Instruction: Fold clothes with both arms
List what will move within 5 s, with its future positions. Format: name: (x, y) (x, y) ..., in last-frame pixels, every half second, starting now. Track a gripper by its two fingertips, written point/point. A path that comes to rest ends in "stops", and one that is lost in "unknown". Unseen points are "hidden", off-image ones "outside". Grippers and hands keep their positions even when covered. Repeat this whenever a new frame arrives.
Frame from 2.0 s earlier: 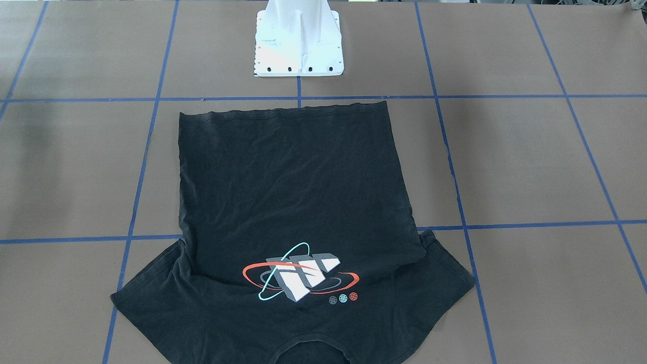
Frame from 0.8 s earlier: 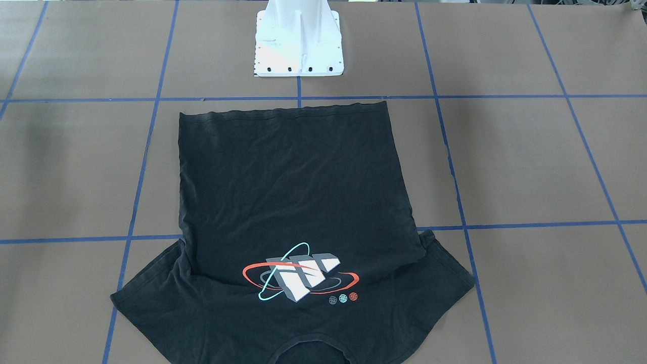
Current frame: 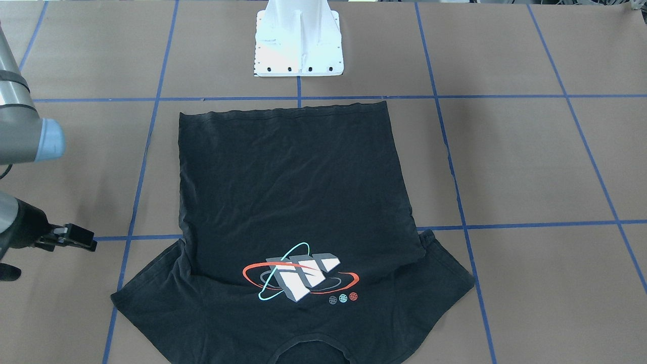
robot's left gripper: outside outside outside outside outside outside outside outside outside outside outside/(630, 146)
robot's right gripper: (93, 246)/(55, 246) (122, 264)/(86, 267) (127, 276)/(92, 280) (126, 287)/(95, 290) (127, 294)/(99, 297) (124, 300)/(99, 303) (117, 304)/(111, 304) (150, 296)/(149, 296) (209, 292)/(208, 292) (232, 296)/(231, 296) (247, 289)/(235, 288)

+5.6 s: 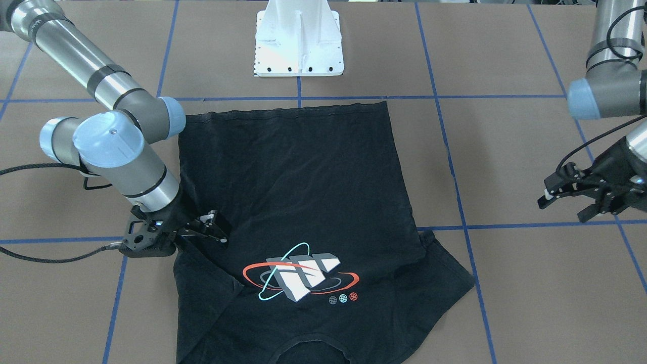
robot's left gripper: (577, 221)/(540, 208) (526, 263)/(491, 253) (498, 279)/(473, 274) (484, 286)/(466, 283) (480, 285)/(464, 282) (477, 284)/(462, 281) (471, 282)/(466, 281) (475, 284)/(475, 284) (482, 293)/(481, 293) (478, 311)/(478, 311) (446, 291)/(446, 291)
robot's right gripper: (224, 247)/(186, 249) (172, 218)/(136, 220) (152, 203)/(118, 205) stops

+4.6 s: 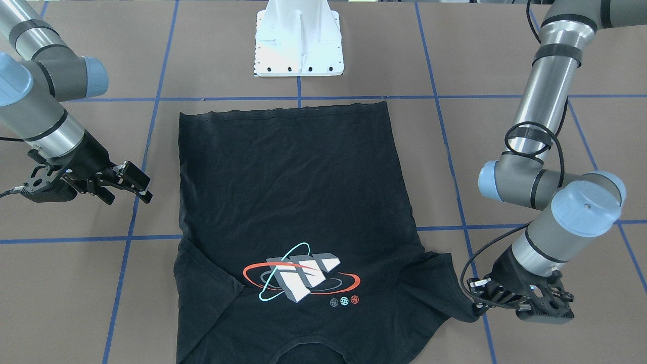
robot's left gripper: (475, 312)/(475, 312) (433, 283)/(433, 283) (393, 280)/(393, 280) (374, 293)/(374, 293) (362, 296)/(361, 296) (372, 280)/(347, 284) (388, 235)/(355, 233) (397, 205)/(366, 200) (396, 200)/(365, 195) stops
robot's right gripper: (149, 201)/(115, 202) (151, 201)/(116, 203) (149, 203)/(115, 204) (150, 204)/(115, 204) (150, 206)/(116, 206) (163, 206)/(130, 204) (200, 178)/(172, 170) (210, 135)/(186, 123) (202, 122)/(181, 109) (192, 122)/(174, 110) (193, 120)/(176, 109)

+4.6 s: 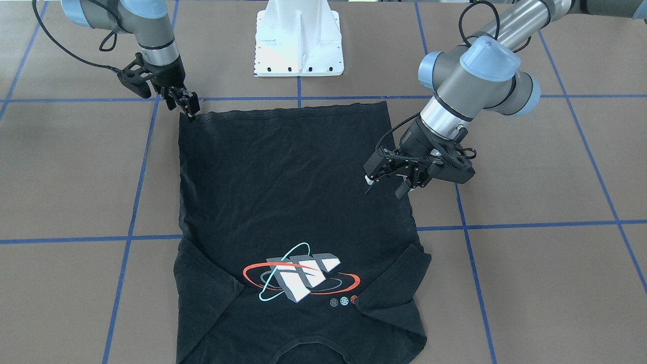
black printed T-shirt: (296, 240) (296, 240) (296, 239) (295, 238) (294, 237) (291, 233) (285, 226) stops
robot's left gripper: (395, 199)/(364, 194) (396, 200)/(365, 195) (398, 201)/(367, 196) (403, 200)/(372, 196) (406, 194)/(375, 190) (410, 160)/(383, 157) (413, 124)/(390, 126) (402, 108)/(383, 112) (395, 102)/(381, 106) stops
robot's right gripper: (192, 122)/(174, 110) (193, 119)/(177, 109) (192, 119)/(178, 110) (185, 116)/(184, 115) (185, 111)/(185, 111) (187, 89)/(187, 89) (187, 77)/(187, 77) stops

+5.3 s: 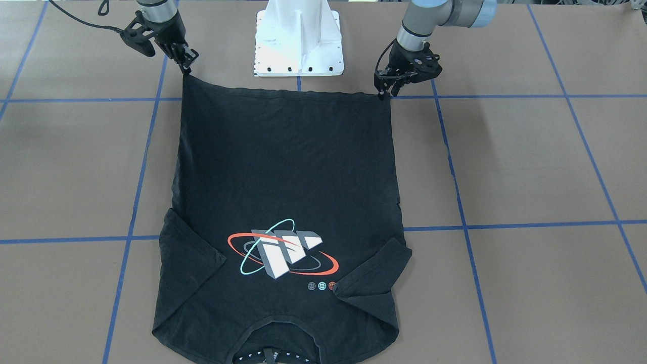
black printed T-shirt: (284, 225) (284, 225) (284, 223) (283, 215) (283, 217) (284, 224) (284, 231) (285, 241) (287, 248) (288, 252) (289, 255)
robot's left gripper: (391, 97)/(379, 100) (389, 97)/(379, 99) (384, 94)/(384, 94) (385, 81)/(384, 81) (379, 55)/(378, 55) (377, 66)/(377, 67) (398, 137)/(397, 137) (432, 178)/(432, 178) (436, 214)/(435, 214) (428, 245)/(427, 245) (437, 266)/(436, 267)
robot's right gripper: (188, 74)/(188, 74) (188, 74)/(188, 74) (188, 75)/(188, 75) (186, 69)/(185, 69) (185, 56)/(185, 56) (185, 79)/(185, 79) (183, 126)/(183, 126) (147, 168)/(146, 168) (144, 220)/(144, 219) (147, 265)/(147, 265) (150, 284)/(150, 284)

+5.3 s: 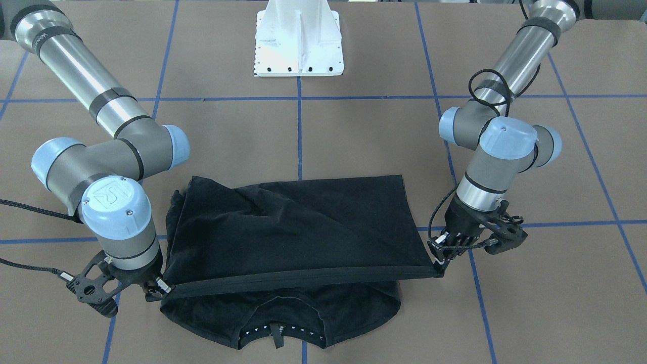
robot's left gripper: (438, 271)/(437, 271) (439, 280)/(437, 281) (455, 285)/(442, 290) (454, 283)/(440, 288) (453, 282)/(439, 287) (453, 281)/(439, 286) (455, 280)/(441, 285) stops
robot's right gripper: (150, 290)/(150, 290) (155, 296)/(154, 295) (177, 298)/(153, 282) (181, 238)/(160, 222) (190, 196)/(173, 178) (198, 187)/(182, 170) (199, 185)/(188, 174) (195, 180)/(195, 180) (194, 179)/(194, 179) (194, 178)/(189, 174) (195, 185)/(182, 172)

